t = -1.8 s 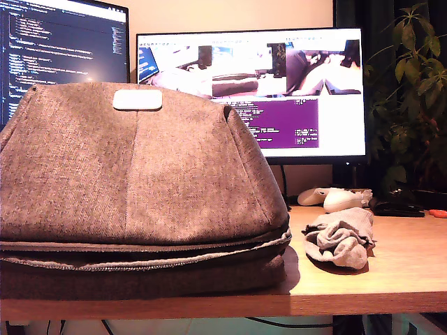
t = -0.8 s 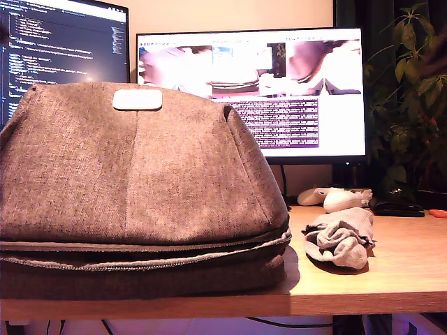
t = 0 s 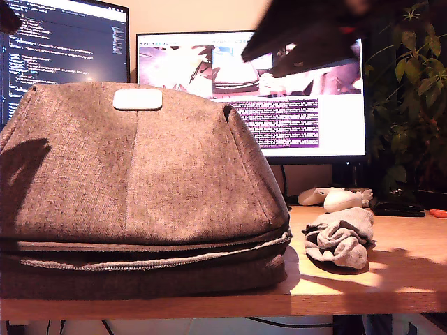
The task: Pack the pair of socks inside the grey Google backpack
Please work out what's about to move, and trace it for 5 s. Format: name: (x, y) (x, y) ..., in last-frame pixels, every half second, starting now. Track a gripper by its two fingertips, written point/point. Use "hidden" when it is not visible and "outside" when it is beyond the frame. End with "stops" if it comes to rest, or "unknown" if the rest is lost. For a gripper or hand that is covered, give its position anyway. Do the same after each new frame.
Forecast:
grey backpack: (137, 194) (137, 194) (137, 195) (130, 187) (130, 173) (129, 164) (129, 164) (129, 163) (130, 163) (130, 162) (128, 155)
left gripper: (14, 33)/(21, 24) (14, 33)/(21, 25) (14, 34)/(21, 26) (6, 42)/(12, 33) (10, 35)/(16, 27) (37, 34)/(44, 26) (117, 46)/(123, 38) (173, 72)/(176, 59) (177, 130)/(175, 103) (169, 138)/(173, 121) (164, 111)/(164, 99)
right gripper: (244, 61)/(271, 76) (208, 96)/(242, 105) (208, 127)/(239, 128) (206, 99)/(213, 100) (202, 61)/(208, 61) (199, 34)/(205, 33) (199, 34)/(205, 34) (201, 36)/(206, 34) (201, 36)/(207, 34) (201, 34)/(207, 33) (203, 27)/(208, 26)

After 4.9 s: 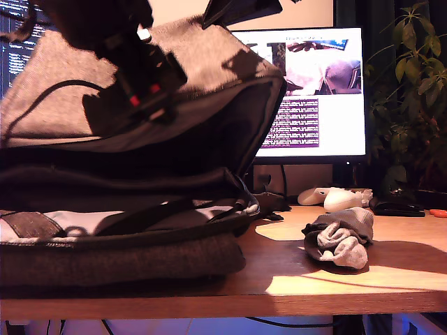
grey backpack: (129, 157) (127, 146) (126, 140) (125, 140) (123, 138) stops
left gripper: (166, 124)/(165, 112) (157, 56)/(159, 46) (151, 16)/(156, 8) (146, 19)/(151, 11) (138, 17)/(144, 10) stops
right gripper: (203, 28)/(208, 27) (203, 23)/(209, 22) (203, 20)/(209, 20) (202, 20)/(208, 20) (200, 19)/(212, 21) (203, 11)/(225, 25) (257, 39)/(294, 55) (346, 90)/(400, 103) (342, 166)/(394, 175) (333, 195)/(380, 207) (330, 216)/(374, 226)

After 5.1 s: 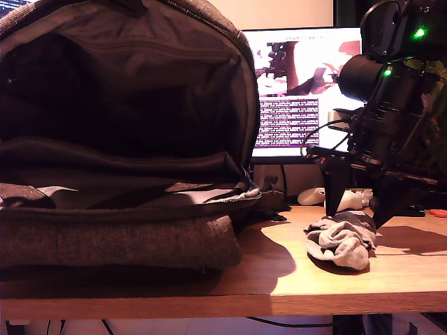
grey backpack: (123, 136) (123, 136) (123, 125) (130, 121) (140, 115) (147, 110) (146, 111) (145, 113) (145, 112) (148, 113) (151, 114)
pair of grey socks: (342, 240) (342, 241) (344, 186) (362, 159) (365, 106) (310, 62) (235, 59) (214, 57) (206, 49) (188, 57) (182, 69)
right gripper: (330, 221)/(373, 230) (344, 223)/(361, 226) (356, 158)/(366, 160) (372, 116)/(381, 117) (374, 50)/(382, 52) outside outside outside (167, 9)/(173, 12) (163, 28)/(169, 32) (163, 48)/(170, 52)

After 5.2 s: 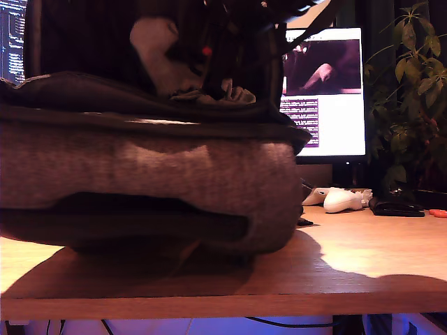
grey backpack: (152, 114) (152, 116) (150, 118) (148, 129) (146, 141) (144, 154) (144, 164) (144, 174) (143, 184) stops
pair of grey socks: (183, 72) (191, 93) (192, 99) (190, 112) (188, 128) (186, 145) (189, 159) (192, 167) hidden hidden hidden
left gripper: outside outside outside outside outside (176, 66)/(178, 57) (181, 102)/(183, 92) (178, 117)/(183, 108) (159, 89)/(173, 85) (166, 58)/(172, 53) (137, 47)/(142, 42)
right gripper: (166, 53)/(172, 57) (161, 75)/(185, 82) (158, 55)/(187, 64) (199, 37)/(222, 45) (251, 23)/(266, 29) (303, 8)/(310, 13) (316, 6)/(321, 11) (322, 7)/(328, 14) (336, 11)/(342, 18) (345, 17)/(351, 22) outside

